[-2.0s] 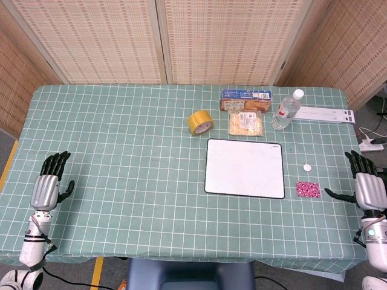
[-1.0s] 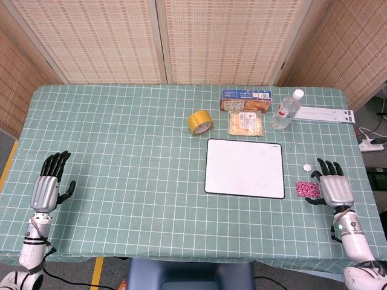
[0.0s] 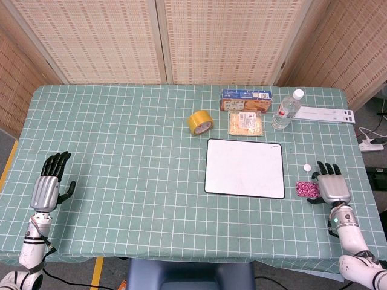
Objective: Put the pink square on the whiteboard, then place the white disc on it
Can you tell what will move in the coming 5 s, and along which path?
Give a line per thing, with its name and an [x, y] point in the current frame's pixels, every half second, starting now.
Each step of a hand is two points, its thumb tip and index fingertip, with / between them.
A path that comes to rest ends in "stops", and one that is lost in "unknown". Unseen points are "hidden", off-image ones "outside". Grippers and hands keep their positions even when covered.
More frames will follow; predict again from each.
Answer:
pink patterned card: [308, 190] [308, 190] [307, 190] [302, 186] [280, 167] [255, 162] [249, 162] stops
left robot hand: [73, 182]/[70, 154] [73, 182]/[70, 154] [74, 182]/[71, 154] [73, 182]/[70, 154] [68, 180]/[63, 152] [63, 178]/[56, 149] [63, 178]/[56, 149] [65, 179]/[58, 150] [67, 179]/[61, 151] stops
right robot hand: [307, 199]/[313, 178] [305, 199]/[310, 179] [305, 199]/[311, 182] [301, 194]/[306, 179] [279, 176]/[285, 161] [254, 170]/[259, 156] [250, 169]/[254, 139] [272, 171]/[277, 143] [304, 174]/[310, 158] [307, 173]/[310, 157] [311, 176]/[311, 149]

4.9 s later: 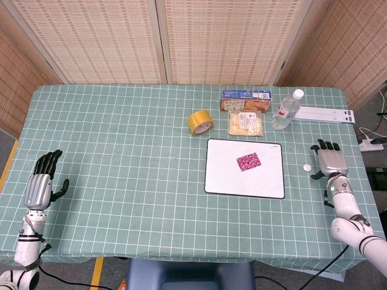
small white disc: [307, 168] [307, 168] [307, 168] [307, 168] [307, 168] [307, 168] [305, 166] [290, 161] [257, 155] [254, 158] [251, 160]
right robot hand: [311, 176]/[311, 148] [309, 176]/[309, 154] [308, 174]/[309, 158] [307, 173]/[308, 160] [307, 173]/[307, 162] [307, 173]/[308, 163] [305, 172]/[306, 162] [289, 166]/[290, 157] [258, 160]/[258, 150] [254, 163]/[254, 153] [252, 166]/[249, 145]

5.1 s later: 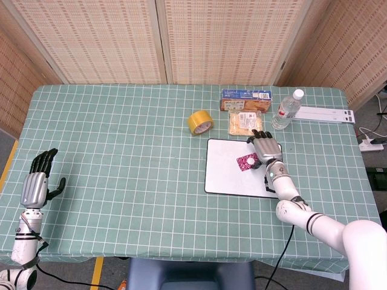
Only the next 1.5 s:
right robot hand: [252, 167]/[248, 143] [290, 176]/[291, 146] [353, 190]/[372, 159] [344, 195]/[355, 166]

